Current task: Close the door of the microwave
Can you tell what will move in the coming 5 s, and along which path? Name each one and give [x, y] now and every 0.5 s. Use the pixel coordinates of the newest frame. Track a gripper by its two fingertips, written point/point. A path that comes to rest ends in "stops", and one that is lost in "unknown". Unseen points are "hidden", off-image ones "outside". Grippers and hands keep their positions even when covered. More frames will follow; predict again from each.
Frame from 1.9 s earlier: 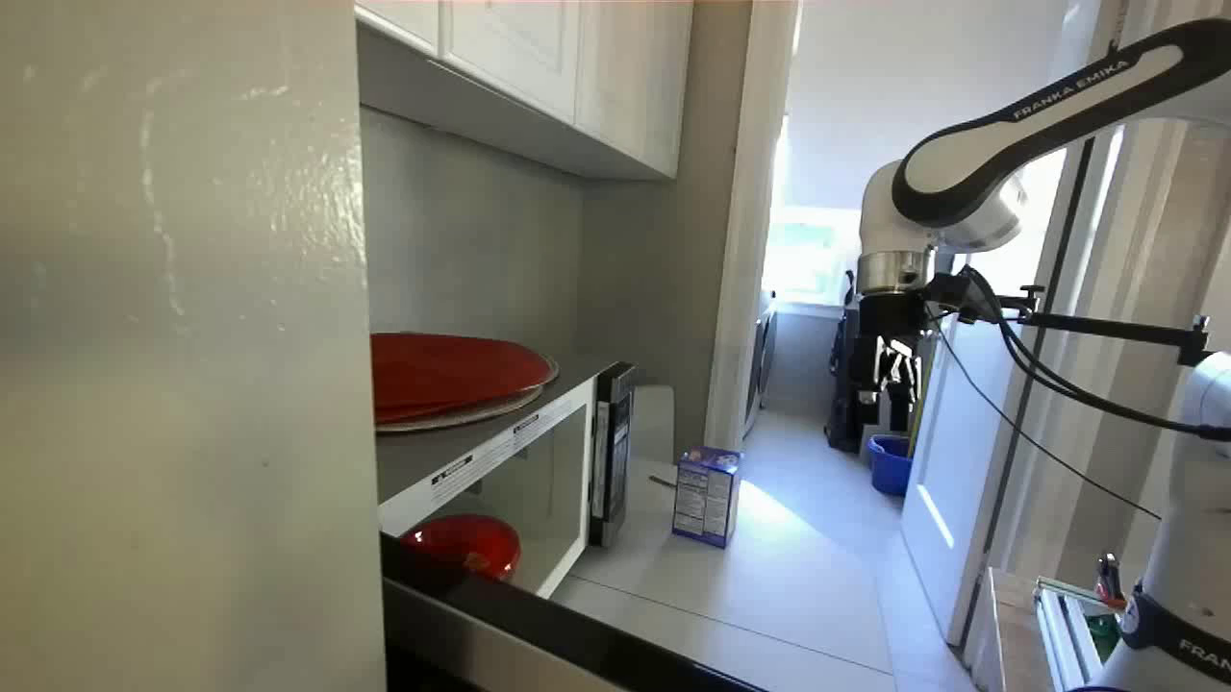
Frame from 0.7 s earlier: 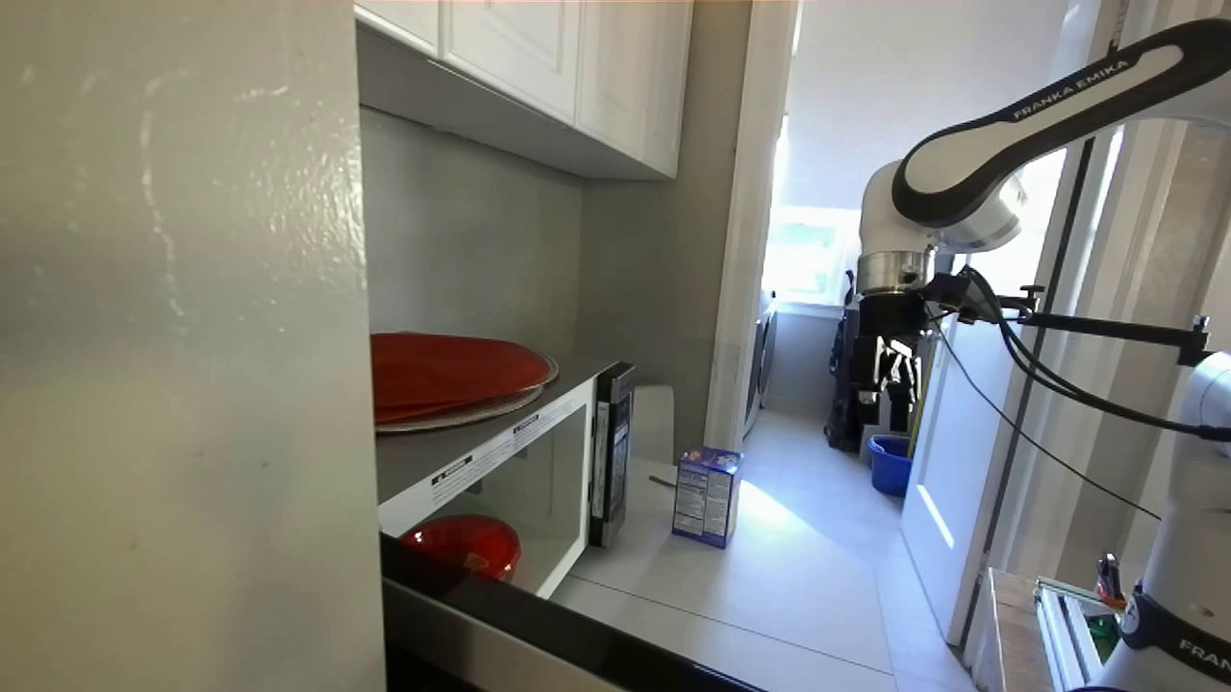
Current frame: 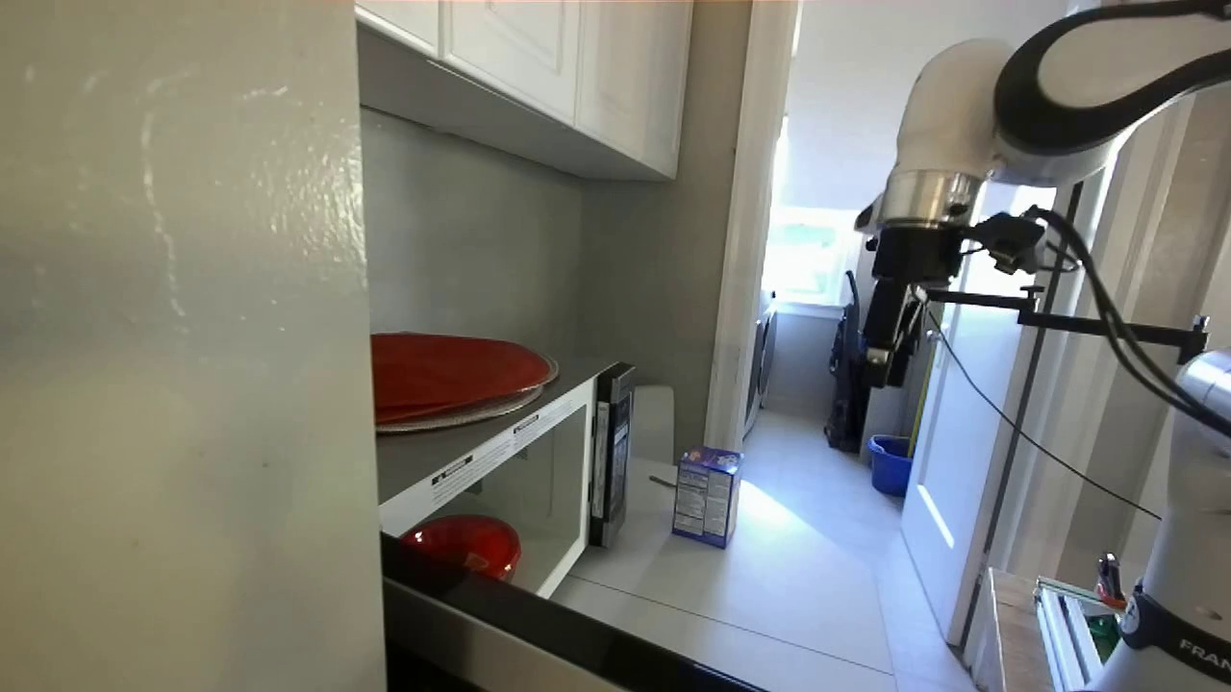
gripper: [891, 386]/[871, 388] [952, 359]/[974, 388] [970, 365]/[1004, 403] [958, 348]/[1005, 390] [935, 271]/[1041, 317] [982, 303]/[1217, 385] [1017, 336]/outside [1009, 356]/outside [901, 456]/[1117, 566] [873, 647]/[910, 671] outside

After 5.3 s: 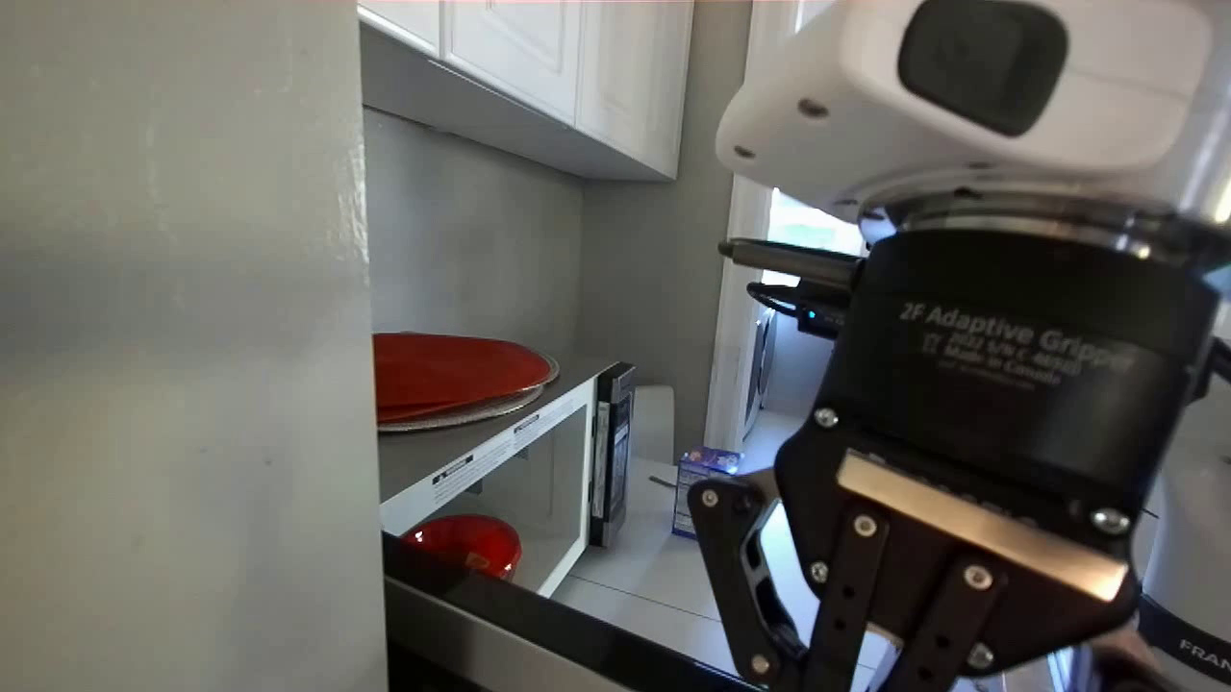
black and steel microwave door: [523, 657] [546, 657] [608, 655] [664, 648] [650, 633] [614, 617] [580, 602] [557, 591] [529, 579] [502, 568] [490, 563]
gripper: outside outside outside [776, 605]/[777, 606] [811, 586]/[812, 587] [776, 546]/[777, 547] [743, 507]/[743, 507] [702, 469]/[702, 470] [672, 448]/[672, 449] [653, 440]/[653, 441] [609, 404]/[609, 405]

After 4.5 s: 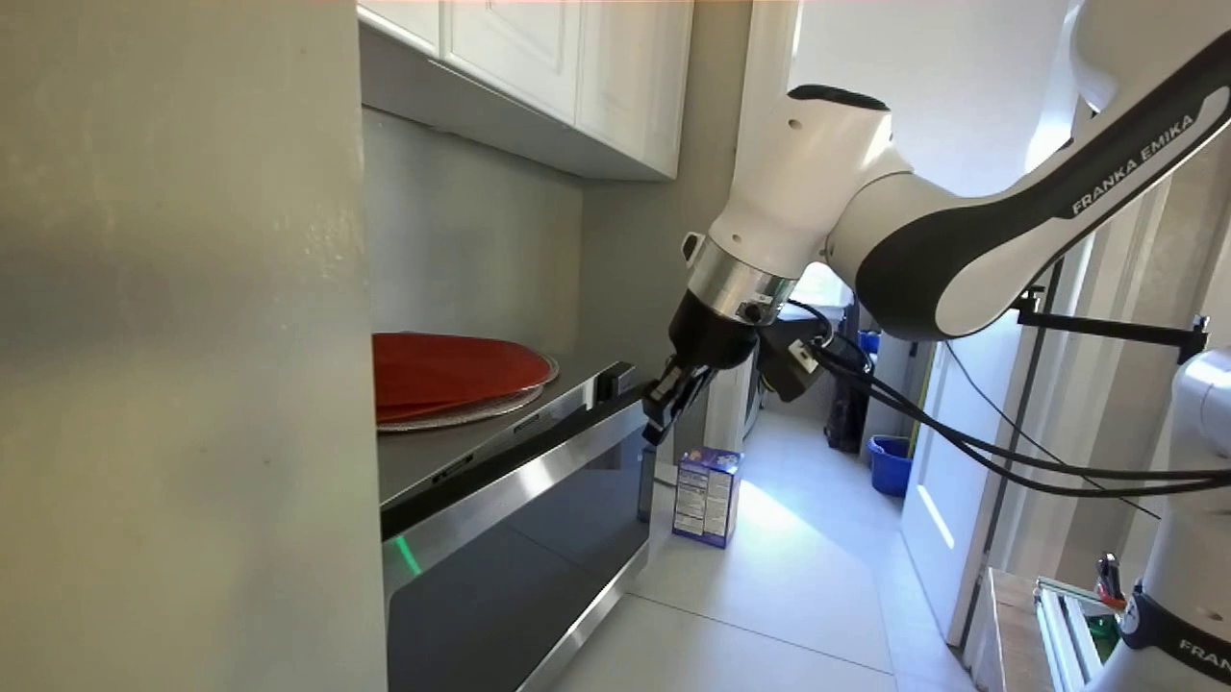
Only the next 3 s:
black and steel microwave door: [500, 567] [490, 563] [479, 558] stops
gripper: [651, 439]/[650, 439] [606, 404]/[606, 404] [587, 430]/[586, 431] [585, 453]/[585, 453] [624, 482]/[617, 492] [715, 505]/[710, 539] [760, 443]/[765, 474]

